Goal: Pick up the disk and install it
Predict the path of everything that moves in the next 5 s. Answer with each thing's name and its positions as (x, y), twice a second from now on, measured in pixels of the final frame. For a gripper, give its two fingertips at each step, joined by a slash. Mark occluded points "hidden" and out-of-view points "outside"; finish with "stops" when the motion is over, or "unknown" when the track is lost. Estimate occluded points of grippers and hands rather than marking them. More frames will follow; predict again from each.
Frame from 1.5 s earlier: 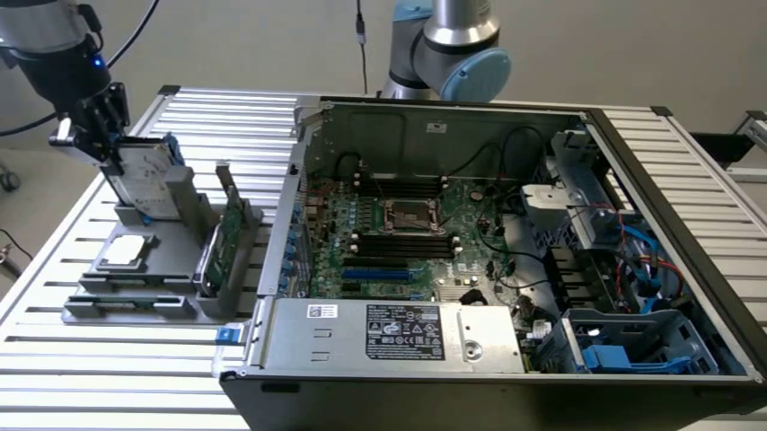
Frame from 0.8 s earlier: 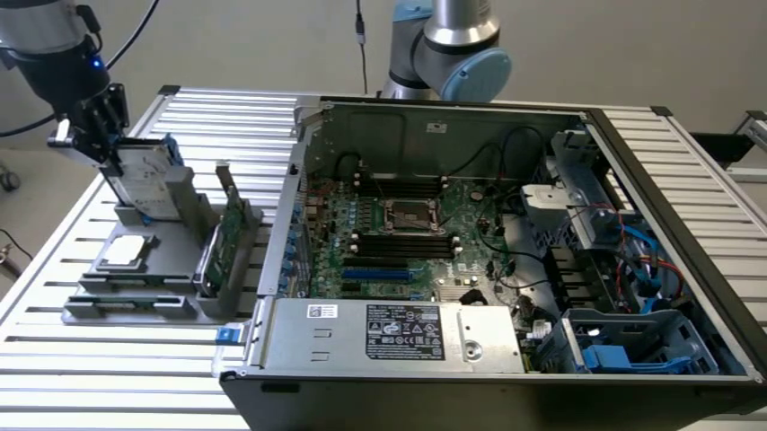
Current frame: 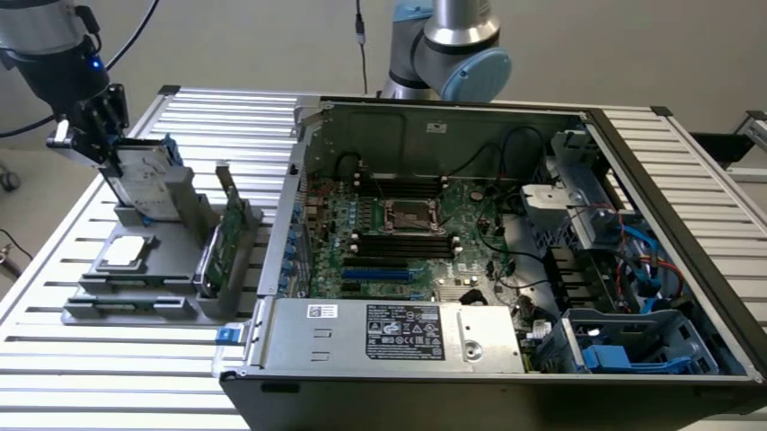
hard disk in blue caddy: (153, 181) (153, 180) (152, 180) (151, 180) (148, 174) (143, 165) (137, 155) (132, 146) (128, 137) (124, 130) (120, 121)
gripper: (126, 167)/(119, 179) (126, 167)/(119, 179) (126, 167)/(119, 178) (125, 166)/(118, 177) (124, 163)/(117, 175) (120, 157)/(113, 168) (114, 145)/(106, 157) (107, 134)/(100, 145) (101, 122)/(93, 134) (96, 113)/(87, 124) (91, 104)/(82, 115)

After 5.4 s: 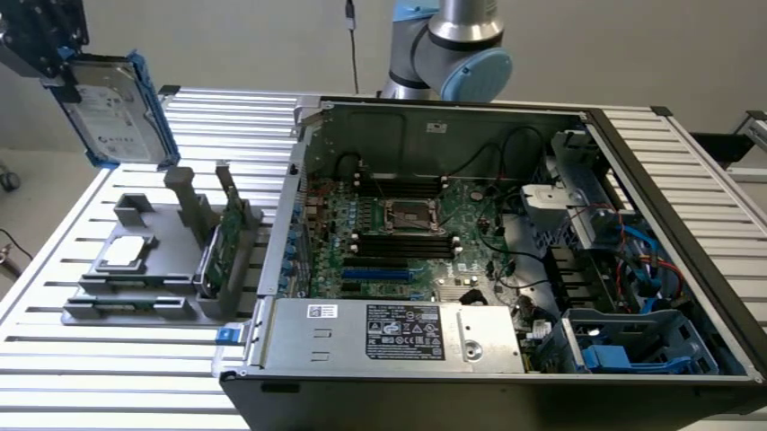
hard disk in blue caddy: (116, 114) (123, 108) (130, 103) (136, 98) (146, 91) (160, 82) (172, 73) (188, 68) (205, 66) (222, 64) (240, 63)
gripper: (87, 96)/(77, 107) (85, 90)/(76, 101) (91, 85)/(82, 96) (104, 80)/(95, 91) (118, 75)/(109, 86) (130, 65)/(121, 76) (143, 54)/(134, 65) (157, 46)/(149, 57) (174, 40)/(166, 51) (192, 38)/(185, 49) (213, 40)/(206, 51)

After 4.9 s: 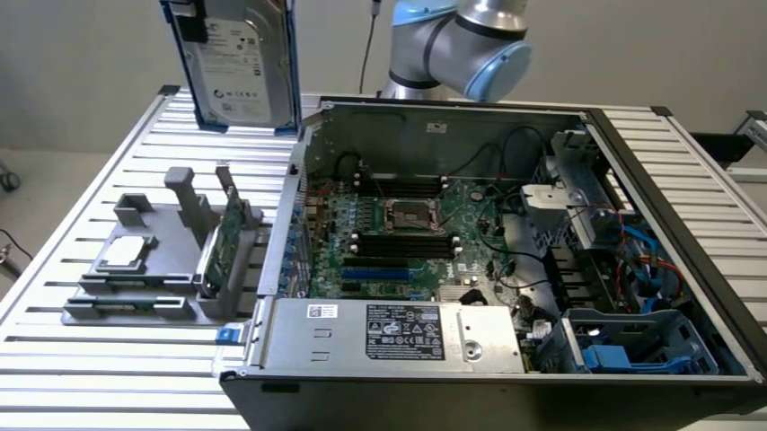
hard disk in blue caddy: (236, 62) (258, 64) (280, 67) (302, 70) (324, 74) (348, 79) (373, 85) (396, 90) (419, 96) (443, 104) (467, 111)
gripper: (209, 39)/(202, 51) (230, 42)/(224, 54) (252, 46)/(247, 58) (274, 50)/(270, 62) (296, 56)/(293, 68) (319, 61)/(317, 74) (342, 67)/(341, 80) (365, 72)/(365, 86) (386, 79)/(386, 94) (403, 87)/(405, 103) (424, 95)/(427, 111)

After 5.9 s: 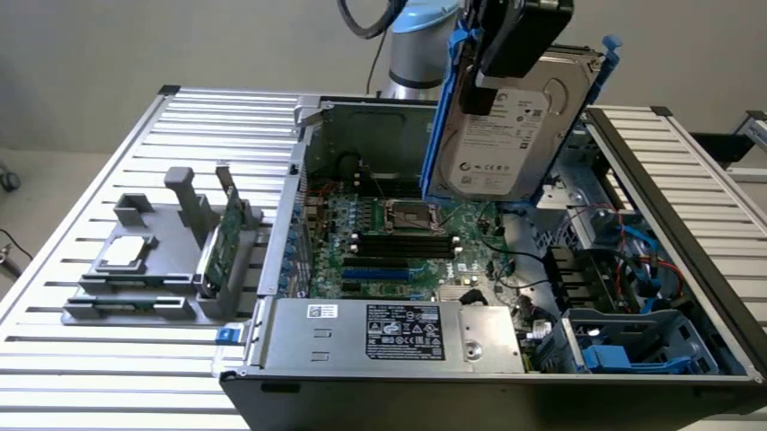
hard disk in blue caddy: (509, 125) (531, 133) (552, 142) (571, 151) (596, 163) (621, 176) (638, 189) (653, 202) (666, 214) (674, 225) (682, 236)
gripper: (470, 109)/(475, 126) (492, 118)/(498, 136) (512, 127)/(519, 146) (529, 138)/(538, 158) (548, 150)/(558, 171) (569, 162)/(580, 184) (589, 174)/(602, 198) (611, 187)/(626, 212) (638, 198)/(654, 225) (659, 207)/(676, 234) (665, 217)/(683, 245)

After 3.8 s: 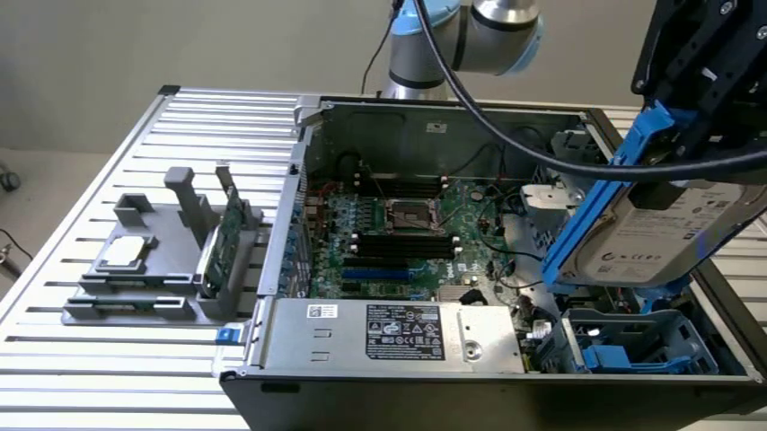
hard disk in blue caddy: (663, 210) (671, 220) (679, 231) (687, 242) (692, 251) (694, 257) (696, 262) (697, 264) (696, 265) (692, 267) (689, 269)
gripper: (626, 194)/(642, 220) (653, 203)/(671, 230) (664, 213)/(681, 241) (667, 223)/(684, 250) (665, 231)/(682, 259) (666, 238)/(683, 265) (668, 243)/(685, 271) (670, 246)/(687, 273) (669, 246)/(687, 274) (668, 247)/(685, 275) (664, 249)/(680, 276)

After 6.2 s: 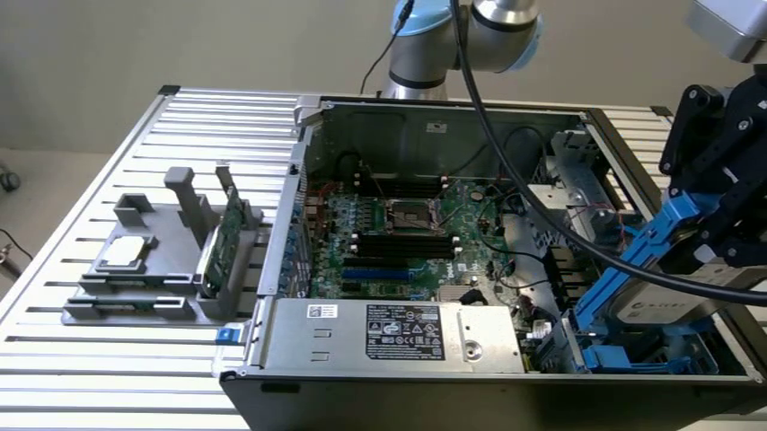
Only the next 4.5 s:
hard disk in blue caddy: (679, 274) (677, 277) (675, 279) (672, 281) (670, 285) (667, 288) (665, 291) (663, 294) (659, 298) (654, 303)
gripper: (655, 253)/(670, 280) (651, 256)/(666, 282) (649, 258)/(663, 284) (646, 260)/(660, 286) (644, 262)/(658, 288) (642, 265)/(655, 291) (639, 267)/(653, 293) (636, 272)/(649, 297) (632, 276)/(644, 302) (627, 282)/(639, 307)

